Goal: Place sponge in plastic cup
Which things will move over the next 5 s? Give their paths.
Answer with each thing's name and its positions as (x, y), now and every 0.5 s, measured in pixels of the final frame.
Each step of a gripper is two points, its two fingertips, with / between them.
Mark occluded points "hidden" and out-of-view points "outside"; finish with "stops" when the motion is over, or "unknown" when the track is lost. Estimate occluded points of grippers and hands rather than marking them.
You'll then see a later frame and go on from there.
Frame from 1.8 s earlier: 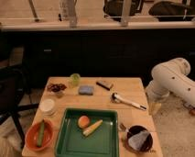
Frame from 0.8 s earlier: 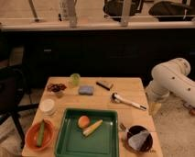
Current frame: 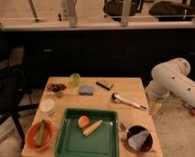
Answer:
robot's right gripper: (151, 114)/(146, 92) (151, 114)/(145, 92) (137, 108)/(134, 86) (126, 101)/(126, 79) (125, 101)/(125, 78) (121, 99)/(122, 77) (104, 97)/(105, 76) (94, 97)/(94, 77) (94, 96)/(93, 77) (93, 96)/(92, 77) (88, 94)/(87, 76)

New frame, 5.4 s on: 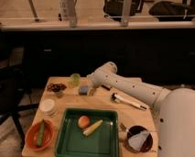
blue sponge: (86, 90) (86, 90) (86, 90) (86, 90) (86, 90) (86, 91) (86, 89) (85, 85) (84, 79) (80, 77) (76, 75)
robot's right gripper: (88, 94)/(87, 76) (88, 95)/(88, 78) (86, 94)/(86, 78) (86, 96)/(86, 80) (86, 97)/(86, 82) (87, 93)/(87, 88) (87, 90)/(87, 89) (87, 85)/(87, 84) (87, 81)/(87, 80) (83, 79)/(83, 78) (79, 76)/(79, 75)

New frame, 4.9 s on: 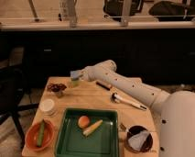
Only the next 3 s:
blue sponge: (77, 75) (74, 75) (71, 76) (71, 75) (72, 75) stops
robot's right gripper: (80, 76)/(80, 75) (77, 76)/(77, 75) (74, 76)/(74, 75) (75, 75)/(75, 74) (76, 75)/(76, 74) (76, 76)/(76, 75) (78, 80)/(74, 72)

